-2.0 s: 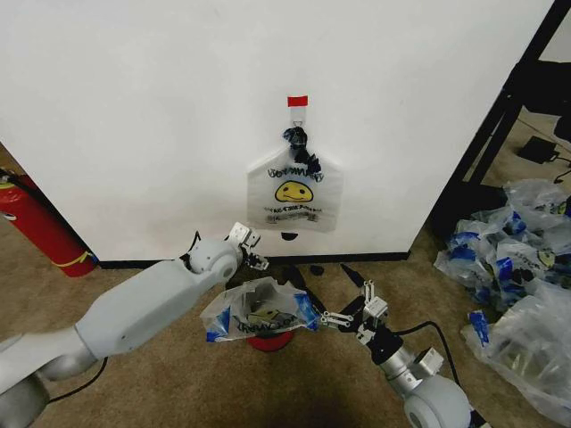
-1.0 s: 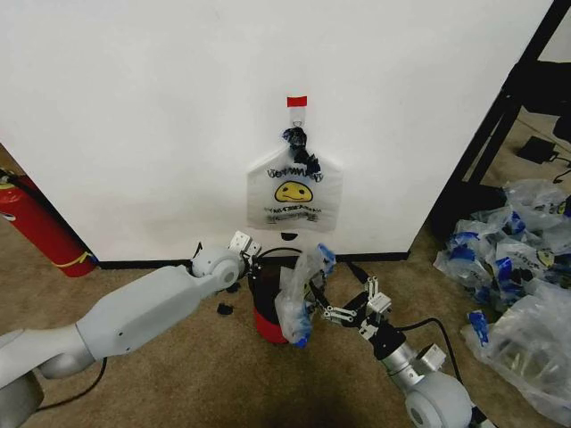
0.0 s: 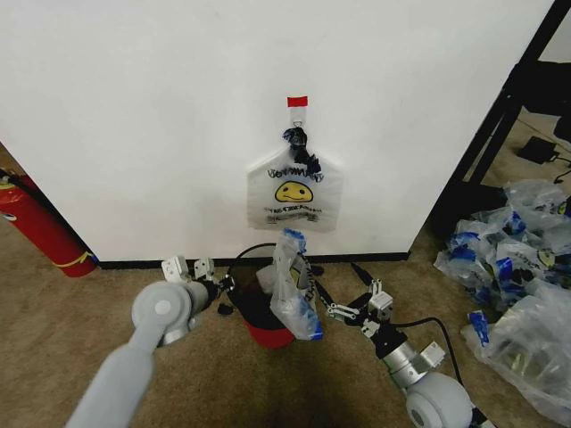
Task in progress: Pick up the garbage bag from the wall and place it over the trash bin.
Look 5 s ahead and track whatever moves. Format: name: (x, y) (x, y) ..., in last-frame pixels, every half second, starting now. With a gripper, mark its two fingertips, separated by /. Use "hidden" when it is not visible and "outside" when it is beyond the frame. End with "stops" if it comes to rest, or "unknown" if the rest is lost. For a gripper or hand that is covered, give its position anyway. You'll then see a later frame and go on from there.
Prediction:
clear plastic garbage bag with blue handles: (293, 285) (292, 309) (289, 316) (289, 316) (289, 316) (288, 316) (285, 316) stops
red trash bin with black rim: (269, 295) (270, 312) stops
robot's left gripper: (234, 281)/(235, 280) (236, 299)/(238, 298) (224, 294)/(243, 288) (251, 267)/(289, 274) (267, 292)/(300, 296) (271, 298)/(286, 300) (271, 304)/(271, 304) (256, 306)/(256, 306) (248, 303)/(248, 303) (253, 306)/(253, 306) (254, 305)/(254, 305)
robot's right gripper: (350, 265)/(320, 282) (350, 268)/(319, 286) (347, 267)/(317, 286) (382, 262)/(350, 268) (377, 268)/(345, 274) (375, 271)/(343, 277) (371, 275)/(340, 281) (366, 280)/(336, 286) (348, 286)/(323, 289) (315, 291)/(293, 292) (311, 306)/(287, 305)

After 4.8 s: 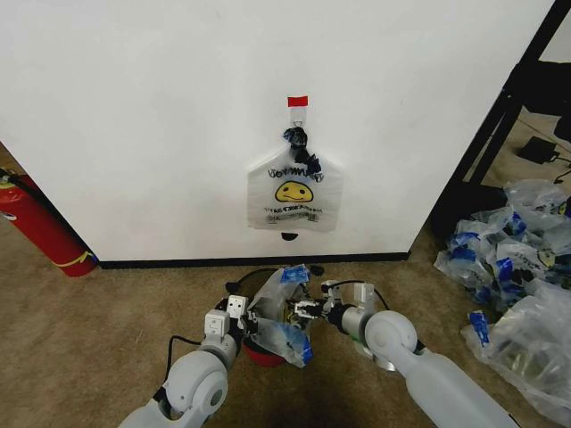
clear plastic garbage bag with blue handles: (282, 314) (281, 314) (284, 314) (283, 311) (285, 305) (288, 298) (291, 292) (299, 283) (299, 295) (293, 306) (293, 305)
red trash bin with black rim: (268, 316) (268, 316) (266, 316) (264, 314) (278, 310) (292, 309) (296, 302) (304, 289) (297, 300) (293, 305) (293, 305)
robot's left gripper: (254, 305)/(254, 305) (253, 305)/(253, 305) (254, 306)/(255, 306) (262, 294)/(262, 294) (243, 286)/(244, 286) (233, 287)/(233, 287) (240, 292)/(243, 292) (226, 277)/(248, 285) (265, 266)/(293, 295) (266, 259)/(287, 281) (274, 264)/(291, 282)
robot's right gripper: (313, 302)/(289, 303) (312, 303)/(290, 301) (307, 306)/(297, 304) (298, 298)/(297, 298) (318, 294)/(318, 294) (330, 294)/(329, 294) (329, 281)/(329, 281) (339, 267)/(338, 267) (330, 276)/(330, 277) stops

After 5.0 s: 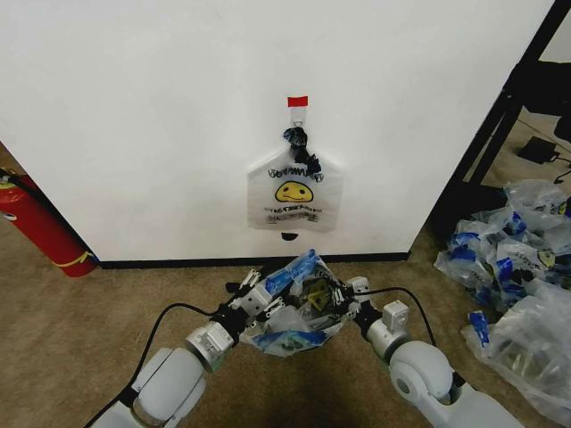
clear plastic garbage bag with blue handles: (293, 305) (293, 304) (293, 304) (290, 307) (294, 311) (295, 306) (297, 298) (304, 283) (305, 272) (300, 270) (299, 271)
red trash bin with black rim: (293, 305) (293, 305) (293, 305) (293, 305) (296, 306) (299, 304) (301, 301) (308, 286) (309, 275) (304, 273) (303, 274)
robot's left gripper: (274, 264)/(291, 282) (267, 261)/(294, 289) (272, 262)/(286, 275) (277, 265)/(277, 265) (263, 258)/(263, 258) (256, 258)/(256, 258) (257, 253)/(257, 254) (235, 242)/(251, 252) (260, 285)/(294, 283) (282, 298)/(312, 298) (290, 291)/(300, 291)
robot's right gripper: (328, 277)/(327, 277) (327, 277)/(326, 277) (327, 277)/(326, 277) (325, 278)/(324, 278) (325, 277)/(324, 278) (334, 271)/(334, 271) (333, 263)/(333, 263) (345, 265)/(344, 265) (344, 258)/(344, 258) stops

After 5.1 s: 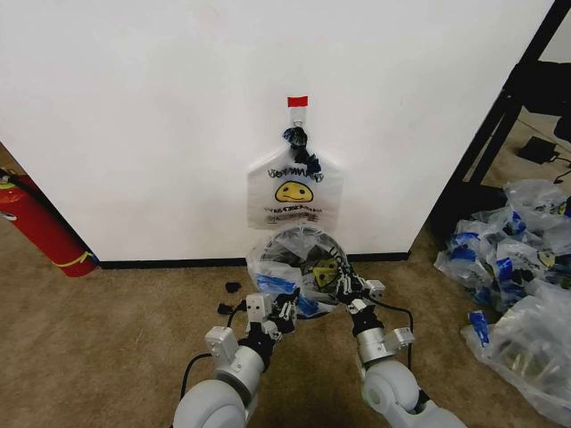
clear plastic garbage bag with blue handles: (299, 271) (301, 267) (305, 260) (308, 255) (309, 254) (311, 253) (314, 258) (310, 260) (304, 266) (299, 272) (295, 280)
red trash bin with black rim: (303, 274) (306, 270) (309, 260) (311, 254) (314, 253) (316, 253) (318, 258) (314, 259) (309, 265) (304, 272) (299, 280)
robot's left gripper: (291, 291)/(298, 291) (297, 292)/(297, 292) (284, 300)/(284, 300) (271, 301)/(272, 301) (252, 289)/(252, 289) (259, 302)/(266, 304) (251, 285)/(276, 297) (246, 279)/(270, 288) (257, 282)/(259, 283) (250, 280)/(250, 280) (246, 282)/(246, 282)
robot's right gripper: (342, 257)/(341, 257) (346, 254)/(345, 254) (352, 250)/(352, 250) (349, 246)/(349, 245) (351, 253)/(351, 253) (354, 250)/(354, 250) (357, 253)/(356, 252) (352, 255)/(351, 254) (350, 256)/(350, 255) (344, 263)/(344, 263) (335, 274)/(335, 273)

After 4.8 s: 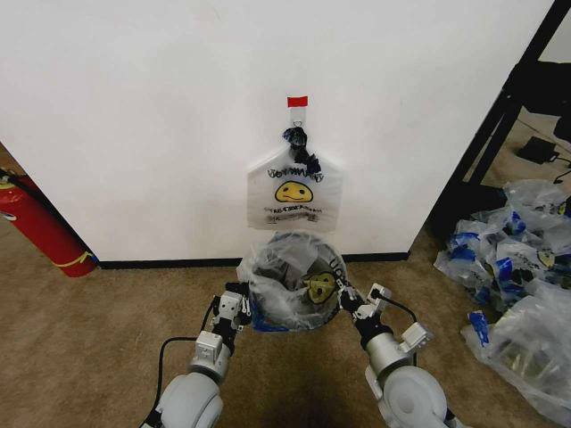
clear plastic garbage bag with blue handles: (293, 281) (298, 278) (300, 279) (297, 281) (294, 282) (294, 284) (297, 284) (303, 295) (290, 300) (276, 305) (264, 312)
red trash bin with black rim: (297, 282) (303, 277) (304, 279) (301, 282) (298, 283) (297, 284) (301, 284) (304, 293) (293, 297) (282, 302) (272, 307)
robot's left gripper: (246, 281)/(246, 281) (244, 285)/(246, 285) (238, 269)/(259, 278) (244, 255)/(278, 273) (236, 254)/(258, 263) (230, 253)/(250, 260) (232, 255)/(257, 265) (225, 254)/(260, 270) (274, 270)/(305, 285) (269, 293)/(279, 294) (273, 302)/(273, 302)
robot's right gripper: (337, 272)/(337, 272) (336, 271)/(335, 271) (350, 267)/(350, 266) (340, 269)/(339, 269) (337, 269)/(337, 269) (339, 269)/(339, 269) (340, 269)/(339, 269) (345, 274)/(344, 274) (329, 272)/(329, 272) (315, 275)/(314, 275) (303, 285)/(302, 286)

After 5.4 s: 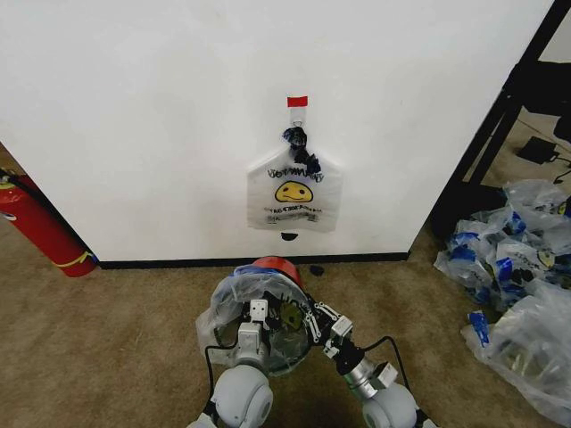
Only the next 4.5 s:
robot's left gripper: (268, 297)/(268, 297) (274, 289)/(274, 289) (265, 296)/(265, 296) (273, 287)/(273, 287) (269, 288)/(269, 288) (267, 295)/(267, 295) (279, 301)/(279, 301) (267, 282)/(267, 282) (273, 296)/(273, 296) (282, 306)/(282, 306)

